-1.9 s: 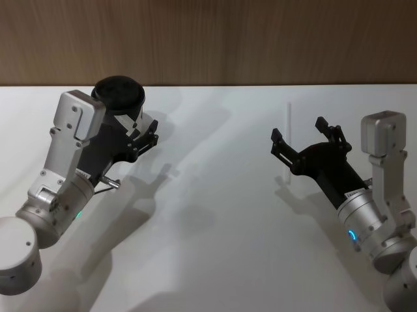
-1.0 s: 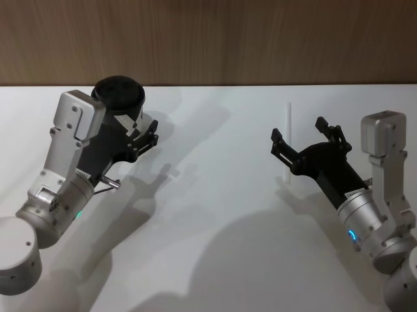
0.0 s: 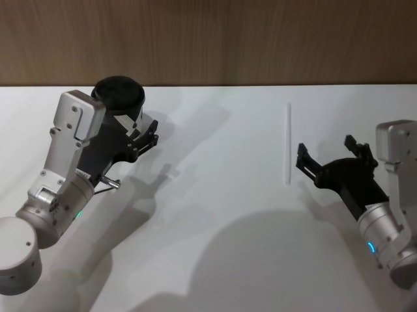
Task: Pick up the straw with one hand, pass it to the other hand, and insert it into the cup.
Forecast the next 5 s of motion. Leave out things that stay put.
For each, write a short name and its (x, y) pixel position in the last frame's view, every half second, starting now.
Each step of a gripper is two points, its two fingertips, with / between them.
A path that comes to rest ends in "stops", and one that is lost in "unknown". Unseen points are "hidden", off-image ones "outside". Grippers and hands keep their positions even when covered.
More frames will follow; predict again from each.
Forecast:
robot's right gripper: (303, 147)/(349, 138) (308, 162)/(353, 153) (289, 159)/(330, 146) (279, 154)/(318, 140) (279, 153)/(318, 140) (279, 155)/(318, 141) (279, 160)/(317, 146) (279, 163)/(314, 150) (287, 163)/(305, 157) (298, 165)/(301, 164) (302, 163)/(303, 162)

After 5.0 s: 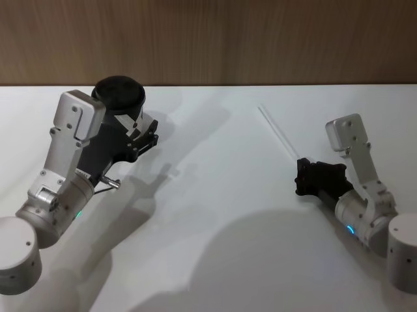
white straw: (284, 138) (283, 103) (279, 56) (261, 33) (231, 16) (183, 8) (144, 2) (137, 1) (135, 1) stops
robot's left gripper: (111, 100)/(154, 122) (111, 100)/(154, 122) (111, 100)/(154, 122) (111, 100)/(154, 122) (111, 100)/(154, 122) (111, 100)/(154, 122) (108, 96)/(152, 118) (95, 79)/(141, 97) (78, 58)/(122, 72) (62, 35)/(97, 48) (53, 15)/(74, 31)
robot's right gripper: (302, 163)/(303, 162) (304, 132)/(305, 132) (303, 92)/(305, 91) (291, 55)/(293, 54) (257, 39)/(258, 37) (199, 28)/(200, 26) (169, 16)/(170, 15) (159, 13)/(160, 11) (156, 12)/(157, 10) stops

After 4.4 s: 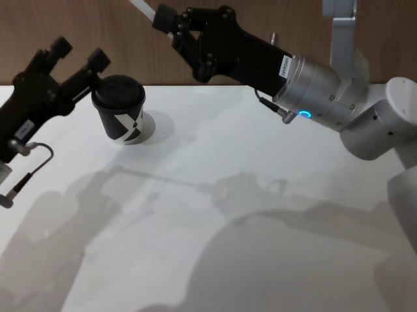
robot's left gripper: (65, 39)/(103, 52) (54, 18)/(77, 34) (61, 5)/(73, 21) outside/(80, 4) outside outside outside outside outside stops

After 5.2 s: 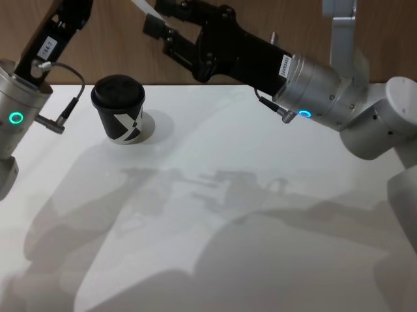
white straw: (136, 1) (133, 5) (131, 9) (128, 13) (122, 17) (117, 20) (115, 24) (113, 26) (119, 28) (125, 29) (126, 29)
robot's left gripper: outside outside outside outside outside outside (116, 0)/(118, 1) (114, 5)/(116, 6) (122, 8)/(124, 8) (129, 11)/(131, 12) (133, 13)/(135, 14)
robot's right gripper: (146, 18)/outside (139, 29)/outside (138, 33)/outside stops

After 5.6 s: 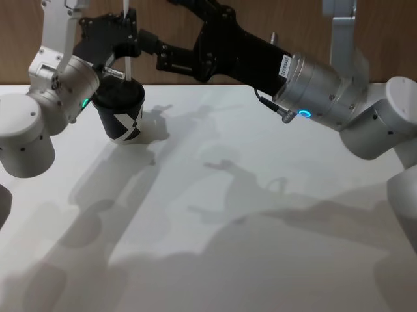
white straw: (127, 29) (126, 33) (126, 36) (125, 41) (127, 44) (129, 54) (132, 75) (133, 79) stops
robot's left gripper: (129, 11)/(131, 11) (129, 15)/(131, 15) (129, 19)/(131, 19) (128, 23)/(130, 24) (129, 26)/(131, 27) (124, 26)/(137, 30) (108, 24)/(142, 37) (87, 37)/(133, 56) (88, 65)/(133, 85) (93, 82)/(136, 103) (95, 89)/(139, 111)
robot's right gripper: (138, 33)/outside (138, 33)/outside (138, 33)/outside (138, 33)/outside (138, 33)/outside (138, 33)/outside (138, 33)/outside (138, 33)/outside (143, 53)/(171, 8) (159, 84)/(188, 45) (168, 93)/(198, 57)

